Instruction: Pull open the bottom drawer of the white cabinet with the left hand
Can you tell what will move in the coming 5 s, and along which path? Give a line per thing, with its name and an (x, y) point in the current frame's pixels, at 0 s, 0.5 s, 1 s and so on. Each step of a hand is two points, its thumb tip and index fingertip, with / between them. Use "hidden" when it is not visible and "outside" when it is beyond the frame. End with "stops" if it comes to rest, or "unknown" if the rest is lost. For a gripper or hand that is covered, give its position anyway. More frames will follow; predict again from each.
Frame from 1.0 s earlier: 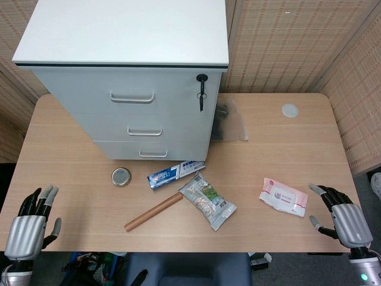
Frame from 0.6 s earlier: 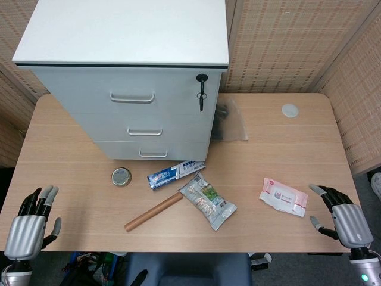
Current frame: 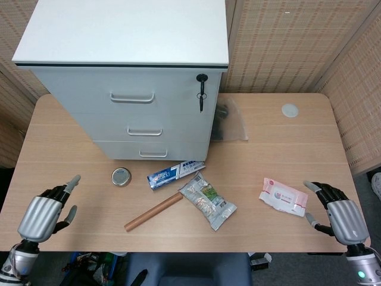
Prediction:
white cabinet drawer with handle: (152, 151) (152, 151) (152, 151) (152, 151) (152, 151) (152, 153) (152, 156) (151, 160) (150, 164) (150, 167) (149, 169)
left robot hand: (76, 206)/(80, 176) (113, 191)/(122, 171) (133, 181)/(144, 160) (139, 175)/(151, 155) (140, 174)/(152, 153) (138, 178)/(151, 157) (137, 184)/(150, 163) (136, 191)/(150, 171) (134, 199)/(148, 178) (131, 207)/(146, 186) (129, 210)/(143, 189)
right robot hand: (307, 213)/(304, 182) (301, 216)/(297, 184) stops

